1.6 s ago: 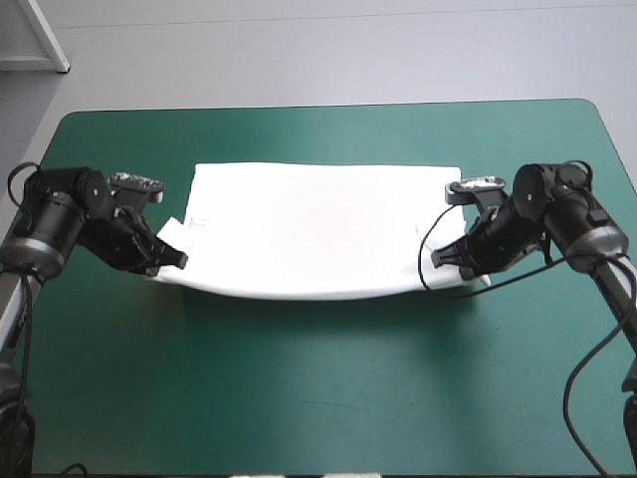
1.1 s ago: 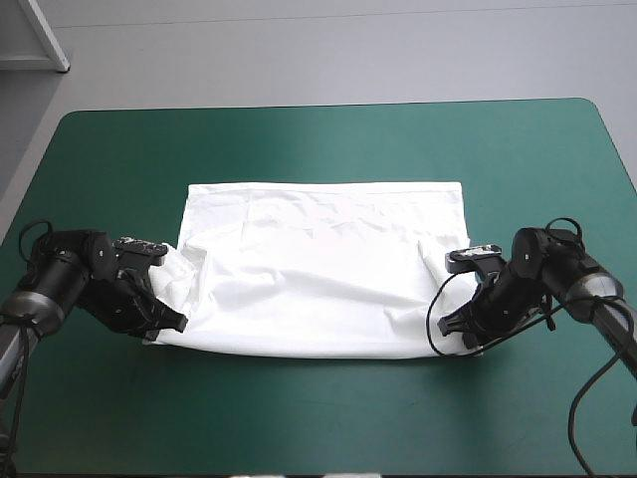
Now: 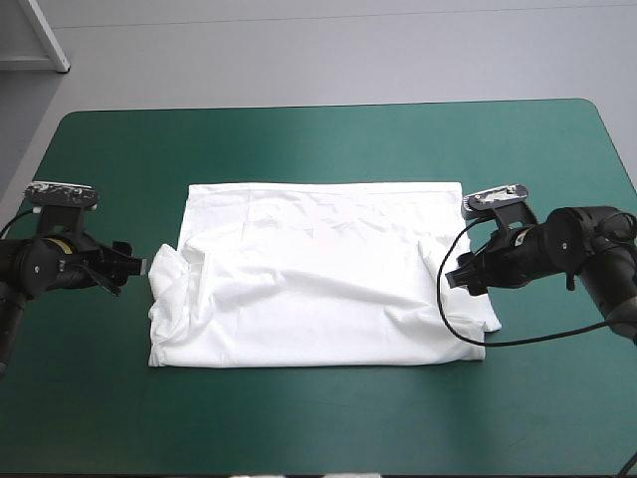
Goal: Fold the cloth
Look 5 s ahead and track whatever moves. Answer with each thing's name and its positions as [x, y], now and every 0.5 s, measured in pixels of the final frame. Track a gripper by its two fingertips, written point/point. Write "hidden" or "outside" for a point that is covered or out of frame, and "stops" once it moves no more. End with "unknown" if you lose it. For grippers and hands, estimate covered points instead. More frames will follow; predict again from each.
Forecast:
left gripper: [145, 260]/[140, 274] [160, 262]/[157, 273] [175, 263]/[173, 272] [190, 265]/[189, 272] [179, 244]/[178, 251] [210, 258]/[208, 266] [224, 263]/[220, 276] [198, 259]/[191, 277] [180, 267]/[174, 286] stops
right gripper: [447, 273]/[457, 289] [446, 275]/[455, 291] [444, 276]/[454, 293] [443, 278]/[452, 296] [442, 276]/[452, 293] [443, 275]/[453, 292] [457, 288]/[467, 305] [473, 322]/[482, 338] [463, 335]/[468, 349] [450, 319]/[453, 329] [441, 304]/[444, 314]

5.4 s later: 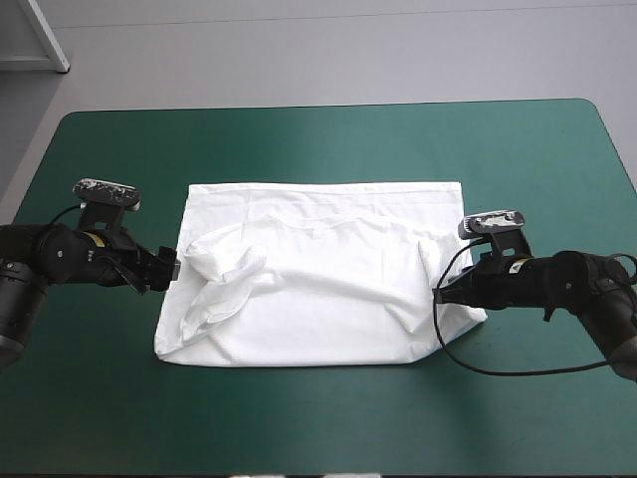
white T-shirt: [321, 275] [320, 275] [320, 275] [320, 275] [320, 275] [323, 275] [323, 275] [329, 276] [329, 262] [327, 244] [327, 235]
left gripper: [179, 261]/[174, 281] [179, 261]/[174, 281] [179, 262]/[174, 282] [179, 295]/[173, 318] [205, 324]/[197, 347] [225, 337]/[221, 346] [227, 338]/[223, 346] [225, 338]/[222, 346] [226, 307]/[223, 314] [228, 264]/[225, 271] [235, 234]/[232, 241]
right gripper: [434, 292]/[436, 302] [418, 298]/[421, 306] [413, 297]/[425, 314] [461, 317]/[470, 341] [466, 321]/[474, 345] [447, 309]/[457, 329] [425, 323]/[436, 339] [423, 334]/[429, 343] [419, 306]/[422, 314] [411, 263]/[414, 271] [404, 230]/[408, 238]

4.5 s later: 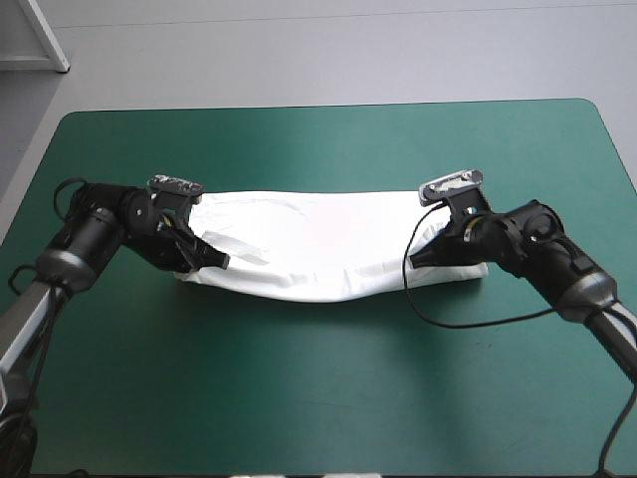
white T-shirt: [326, 242] [328, 234] [329, 226] [329, 221] [329, 221] [329, 221] [329, 221] [329, 221] [327, 220] [311, 215] [296, 208]
left gripper: [228, 260]/[225, 267] [236, 231]/[233, 238] [244, 201]/[240, 209] [249, 171]/[243, 181] [276, 163]/[269, 174] [328, 192]/[323, 200] [352, 216]/[348, 223] [352, 220]/[348, 227] [352, 221]/[348, 228] [352, 221]/[348, 228] [347, 215]/[342, 222]
right gripper: [410, 259]/[413, 267] [403, 227]/[407, 235] [396, 194]/[402, 204] [396, 169]/[403, 180] [431, 167]/[437, 183] [472, 180]/[474, 200] [468, 191]/[466, 211] [450, 204]/[447, 219] [436, 217]/[435, 227] [405, 182]/[405, 192] [373, 151]/[373, 162]

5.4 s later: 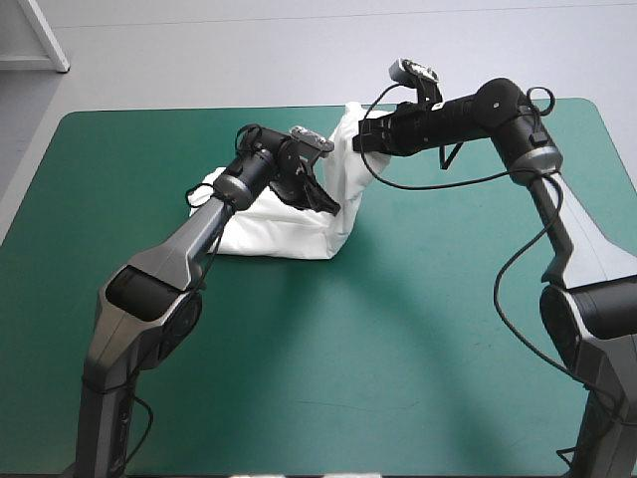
white T-shirt: [290, 205] [276, 204] [253, 209] [241, 218] [240, 219] [238, 220] [277, 209] [379, 175] [435, 161] [456, 161] [477, 161]
left gripper: [339, 208]/[334, 215] [282, 180]/[278, 188] [207, 199]/[203, 207] [182, 210]/[179, 220] [185, 210]/[182, 220] [190, 211]/[188, 220] [191, 211]/[188, 221] [191, 211]/[188, 221] [193, 205]/[191, 215] [197, 195]/[195, 205] [201, 184]/[199, 194]
right gripper: [354, 139]/[354, 150] [302, 148]/[302, 159] [214, 177]/[216, 186] [202, 177]/[206, 187] [253, 172]/[257, 183] [278, 184]/[286, 202] [309, 197]/[322, 217] [407, 160]/[412, 172] [465, 126]/[469, 135] [495, 95]/[500, 106] [525, 64]/[532, 76]

